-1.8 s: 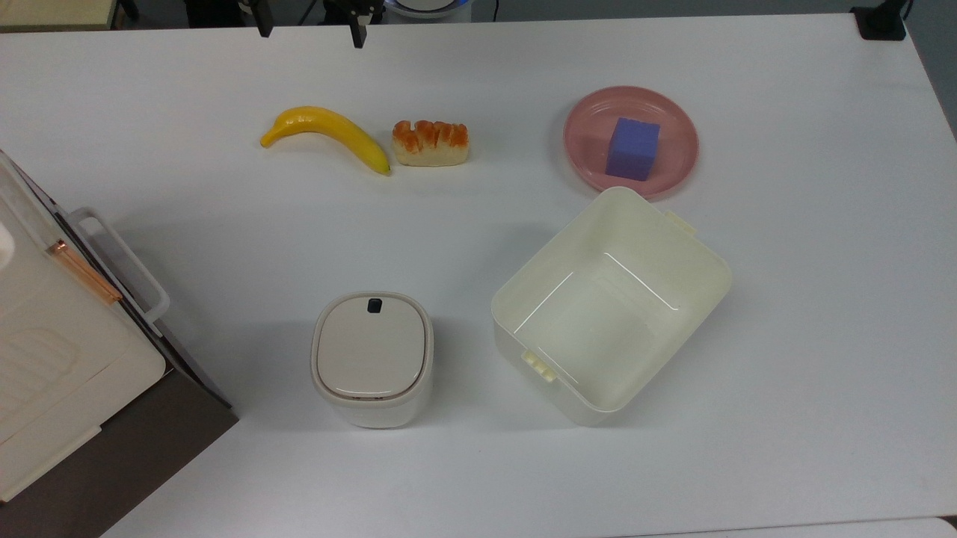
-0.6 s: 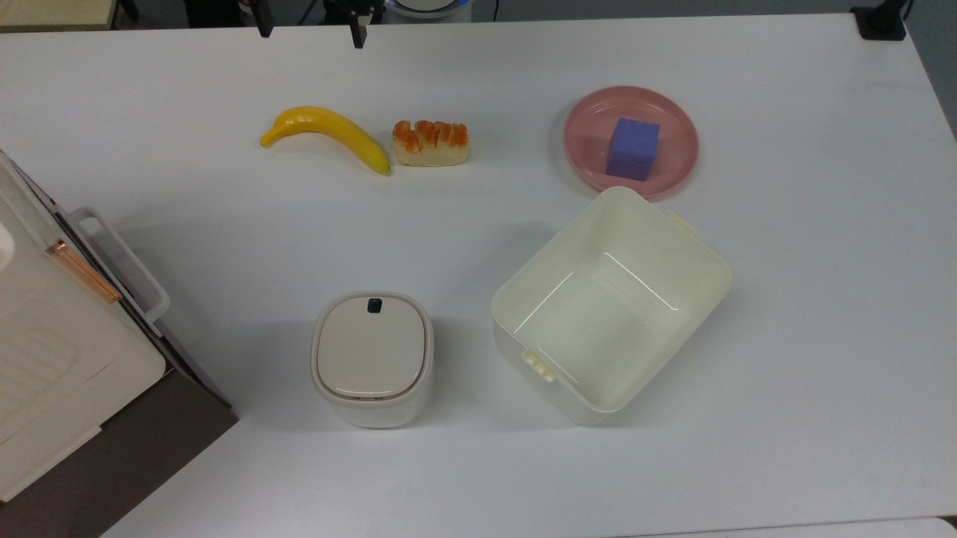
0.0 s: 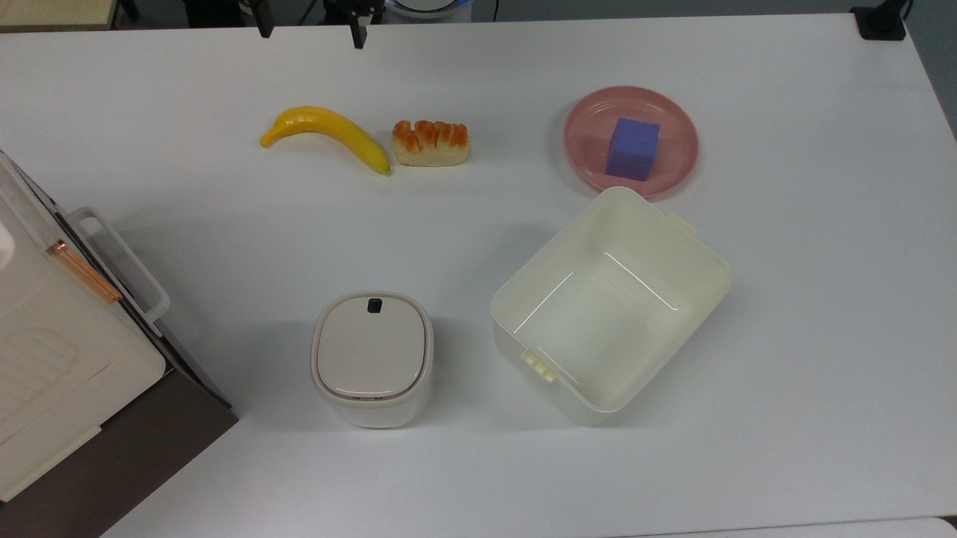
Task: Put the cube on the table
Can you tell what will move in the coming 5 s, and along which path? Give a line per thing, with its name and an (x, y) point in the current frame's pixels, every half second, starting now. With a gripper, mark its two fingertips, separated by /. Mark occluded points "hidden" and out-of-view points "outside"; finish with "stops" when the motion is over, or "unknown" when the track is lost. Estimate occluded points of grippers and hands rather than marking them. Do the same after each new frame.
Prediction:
black two-finger gripper: (266, 37)/(359, 48) (290, 57)/(381, 57) (299, 60)/(390, 59) (334, 66)/(424, 62) (447, 77)/(532, 68) (556, 91)/(632, 85) (593, 116)/(660, 112) (595, 134)/(659, 129) (595, 141)/(656, 137) (606, 144)/(654, 140) (616, 146)/(643, 144)

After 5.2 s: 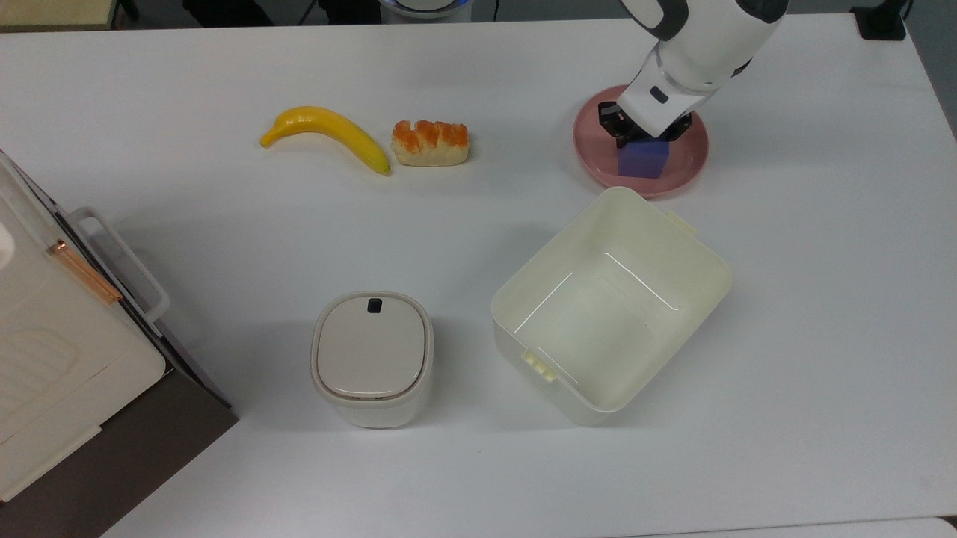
blue cube: (643, 148) (643, 148) (643, 148) (643, 148) (643, 148) (643, 148) (643, 148) (635, 150) (640, 150) (576, 170) (452, 190)
black two-finger gripper: (619, 146)/(639, 145) (582, 139)/(630, 143) (576, 127)/(640, 133) (608, 115)/(671, 120) (617, 124)/(679, 128) (619, 125)/(679, 131) (609, 136)/(667, 140) (611, 142)/(661, 140) (616, 141)/(665, 138) (553, 154)/(603, 163) (430, 168)/(476, 197)

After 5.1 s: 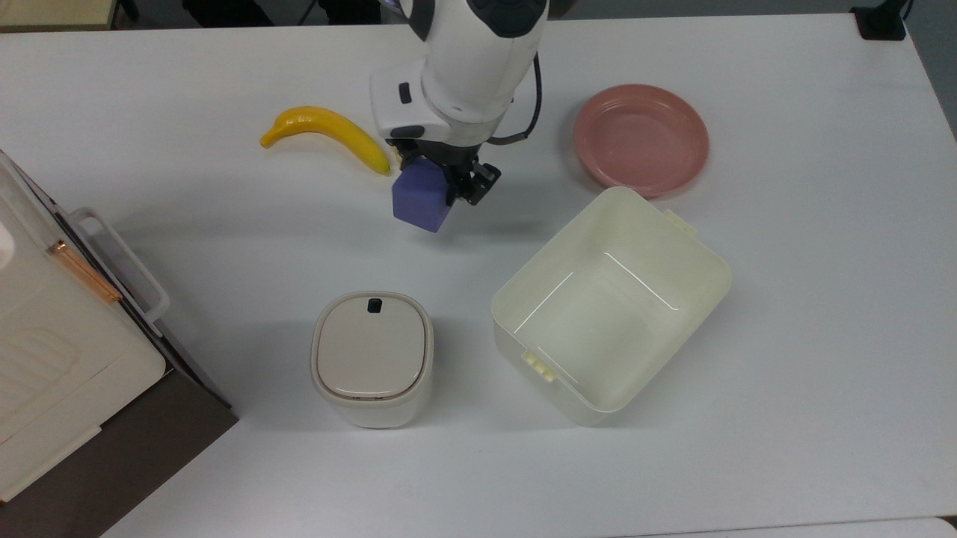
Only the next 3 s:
blue cube: (423, 194) (459, 190) stops
black two-finger gripper: (402, 170)/(447, 205) (386, 157)/(449, 202) (322, 92)/(392, 134) (262, 25)/(341, 63) outside (217, 31)/(309, 39) (234, 40)/(325, 47)

